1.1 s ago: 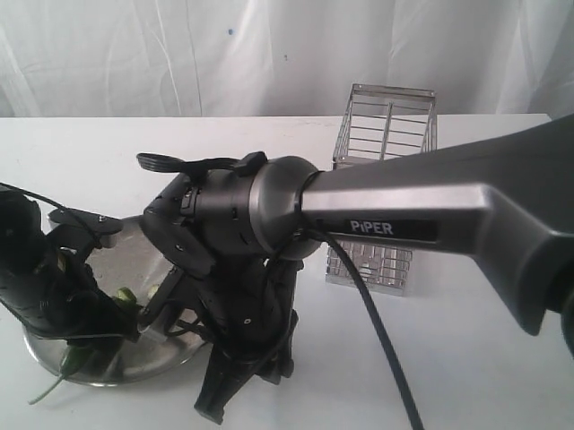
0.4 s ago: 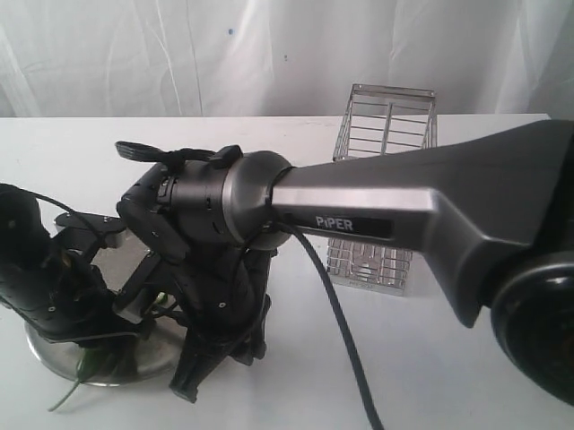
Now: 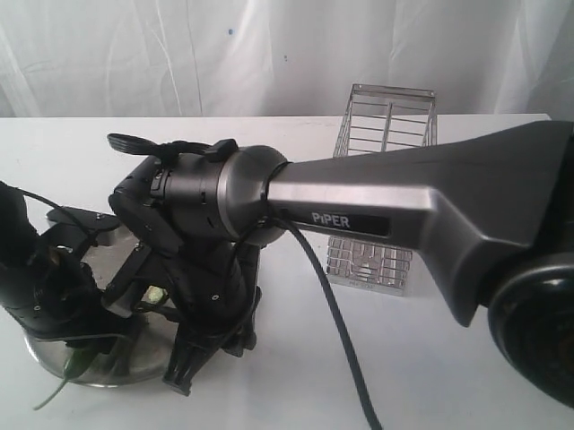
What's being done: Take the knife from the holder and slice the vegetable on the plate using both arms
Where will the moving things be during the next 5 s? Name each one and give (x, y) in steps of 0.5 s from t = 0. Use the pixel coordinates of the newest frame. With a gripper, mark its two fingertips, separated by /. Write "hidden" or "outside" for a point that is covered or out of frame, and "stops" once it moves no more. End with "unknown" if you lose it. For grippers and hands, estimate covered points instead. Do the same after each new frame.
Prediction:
green cucumber: (95, 335) (72, 322) (67, 309) (74, 267) (67, 231) (63, 247) (78, 283) (94, 303) (120, 318) (139, 329) (139, 329)
black knife: (161, 311) (145, 300) (126, 280) (136, 294) (165, 287) (177, 261) (181, 255) (164, 246) (155, 267) (161, 293) (161, 293)
robot's left gripper: (90, 335)/(120, 338) (72, 322)/(104, 324) (60, 310)/(92, 307) (45, 284)/(78, 282) (72, 229)/(102, 221) (42, 236)/(73, 228) (75, 299)/(103, 293) (89, 302)/(117, 294) (85, 303)/(126, 293) (81, 244)/(123, 234) (3, 145)/(7, 145)
robot's right gripper: (243, 357)/(251, 339) (225, 355)/(234, 337) (195, 354)/(206, 336) (180, 343)/(191, 324) (240, 358)/(248, 340) (289, 325)/(297, 309) (277, 336)/(288, 321) (172, 323)/(189, 316) (151, 333)/(170, 328) (144, 326)/(181, 315) (176, 161)/(177, 161)

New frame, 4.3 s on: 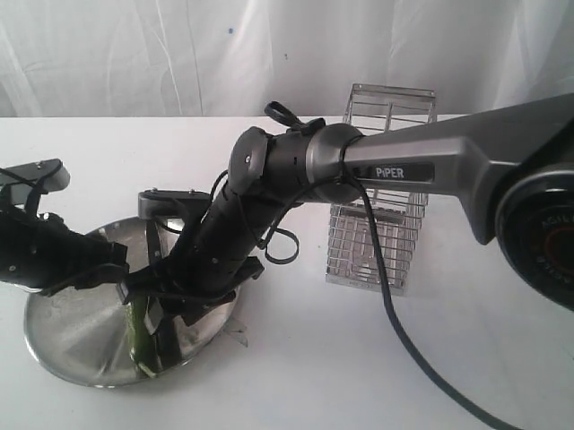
robot's left gripper: (89, 279)/(130, 268) (75, 193)/(82, 192) outside outside outside outside outside outside outside outside outside
robot's right gripper: (143, 335)/(178, 325) (149, 239)/(175, 233) (205, 170)/(206, 169) (263, 255)/(263, 254) (340, 221)/(340, 221) outside (568, 262)/(568, 262) (570, 317)/(570, 317) outside stops

